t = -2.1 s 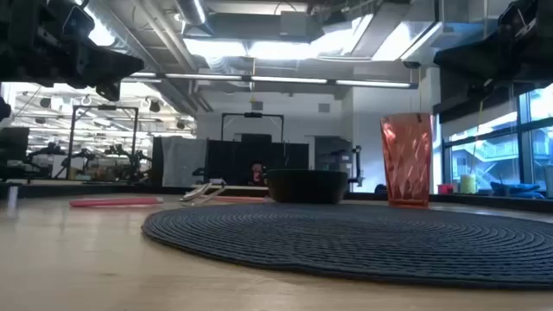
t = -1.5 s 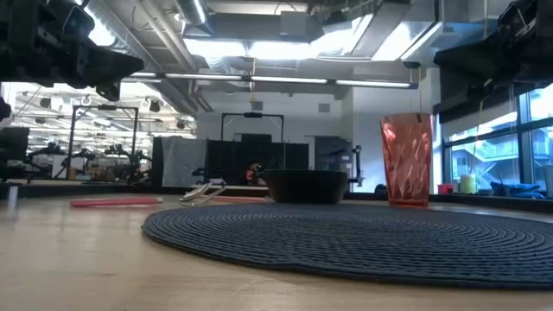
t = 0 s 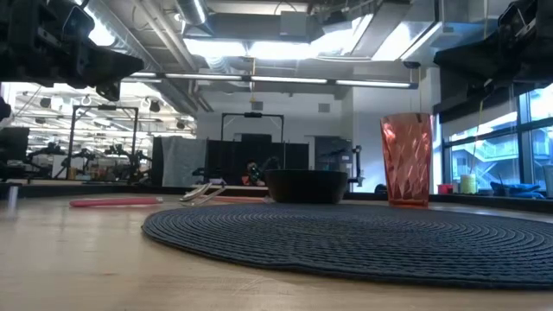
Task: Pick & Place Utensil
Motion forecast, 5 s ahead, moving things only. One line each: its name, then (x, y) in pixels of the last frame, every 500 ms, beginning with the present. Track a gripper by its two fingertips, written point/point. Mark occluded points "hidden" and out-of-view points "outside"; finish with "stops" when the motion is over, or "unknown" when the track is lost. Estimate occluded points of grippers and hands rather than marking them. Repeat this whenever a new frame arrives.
robot's left gripper: (144, 66)/(144, 65) (144, 65)/(144, 65) (144, 65)/(144, 65) (144, 65)/(144, 65) (144, 65)/(144, 65) (144, 65)/(144, 65) (144, 65)/(143, 65) (144, 65)/(144, 65) (144, 65)/(144, 65) (144, 37)/(144, 37) (177, 44)/(177, 43)

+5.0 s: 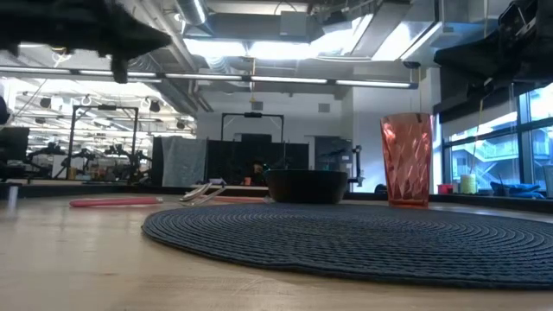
black bowl: (306, 187) (306, 187) (306, 187) (306, 187) (306, 187) (304, 187) (302, 159) (311, 108) (326, 116) (336, 150) (345, 167)
robot's left gripper: (177, 44)/(177, 43) (282, 74)/(283, 74) (306, 146)/(309, 145) (311, 158)/(313, 155) (303, 181)/(305, 183) (305, 185)/(306, 186) (304, 168)/(304, 168) (317, 82)/(317, 82) (322, 88)/(322, 87) (317, 156)/(317, 156) (334, 170)/(334, 170)

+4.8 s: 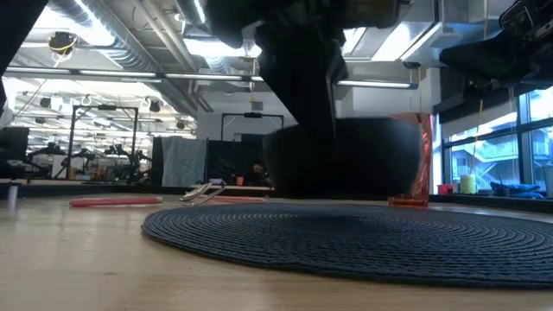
black bowl: (342, 158) (350, 181) (353, 187) stops
robot's left gripper: (334, 157)/(334, 157) (338, 177)/(338, 177) (338, 180)/(335, 181) (354, 110)/(345, 98) outside (234, 56)/(234, 56) (188, 41)/(188, 41) (165, 64)/(165, 64) (163, 75)/(163, 75) (161, 89)/(161, 88) (160, 92)/(160, 91)
robot's right gripper: (436, 60)/(435, 63) (436, 60)/(435, 62) (438, 58)/(436, 61) (438, 58)/(436, 61) (440, 61)/(438, 64) (442, 65)/(440, 68) (442, 73)/(440, 76) (446, 41)/(446, 42) (445, 56)/(445, 57) stops

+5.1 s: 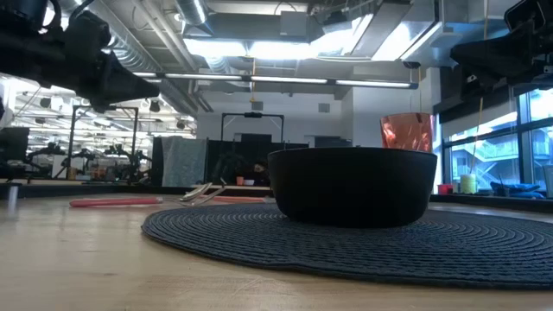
spoon with orange handle: (162, 197) (162, 197) (162, 197) (162, 197) (162, 197) (165, 191) (170, 180) (176, 170) (221, 151) (275, 131) (324, 114)
robot's left gripper: (161, 93)/(161, 93) (166, 94)/(166, 94) (172, 153)/(174, 153) (169, 177)/(176, 177) (169, 189)/(174, 191) (163, 206)/(167, 210) (167, 209)/(167, 209) (186, 178)/(186, 178) (236, 120)/(236, 120) (301, 81)/(301, 81) (327, 120)/(327, 121)

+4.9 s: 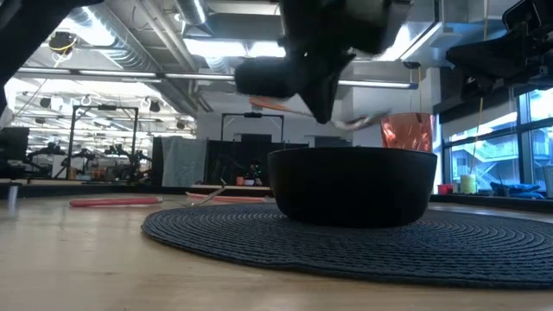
spoon with orange handle: (319, 115) (342, 116) (346, 133) (341, 163) (339, 173) stops
robot's left gripper: (324, 120)/(324, 120) (347, 120)/(347, 121) (349, 134)/(348, 135) (334, 162)/(333, 162) (332, 166)/(331, 167) (330, 172)/(324, 175) (300, 116)/(294, 119) (279, 36)/(279, 36) (189, 57)/(189, 57) (169, 72)/(169, 72) (162, 72)/(162, 72)

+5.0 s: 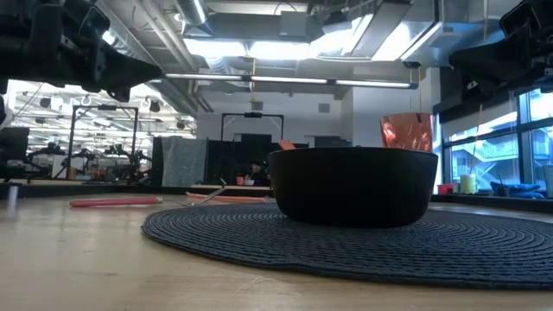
robot's left gripper: (162, 72)/(162, 72) (162, 72)/(162, 72) (162, 72)/(162, 72) (162, 72)/(162, 72) (162, 68)/(162, 67) (163, 83)/(162, 83) (172, 69)/(172, 69) (179, 124)/(179, 123) (175, 148)/(182, 149) (162, 196)/(169, 204) (155, 213)/(158, 221)

